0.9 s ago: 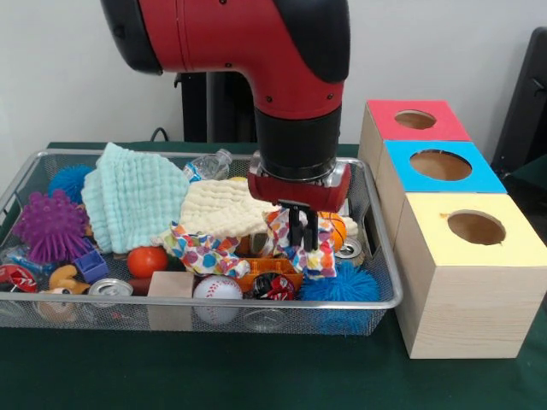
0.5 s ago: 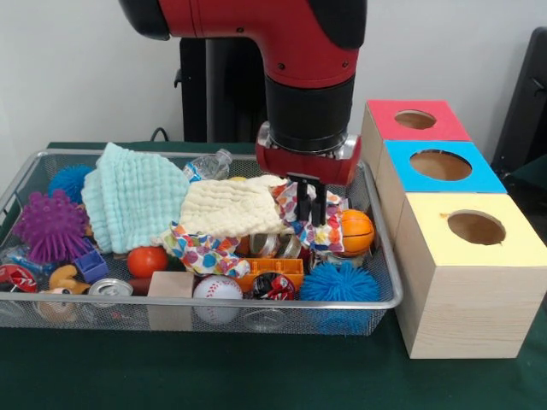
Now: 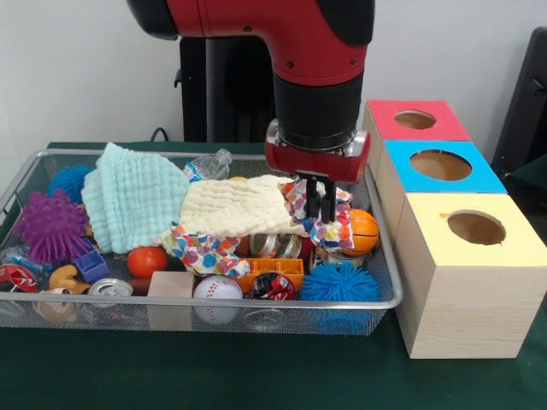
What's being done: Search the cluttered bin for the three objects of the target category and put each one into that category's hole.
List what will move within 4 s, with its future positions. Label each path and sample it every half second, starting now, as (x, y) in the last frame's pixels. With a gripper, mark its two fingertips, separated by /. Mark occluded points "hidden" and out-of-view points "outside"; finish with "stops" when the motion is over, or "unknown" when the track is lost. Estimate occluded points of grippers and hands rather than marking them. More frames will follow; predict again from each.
crumpled polka-dot paper: (320, 214) (340, 198) (378, 169) (405, 155) (411, 152) (423, 160) (441, 167) (455, 177) (456, 180)
gripper: (319, 218)/(319, 218) (341, 203)/(341, 203) (378, 175)/(378, 175) (411, 160)/(411, 160) (411, 158)/(411, 158) (422, 166)/(422, 166) (446, 174)/(446, 174) (457, 186)/(457, 186) (455, 203)/(455, 203)

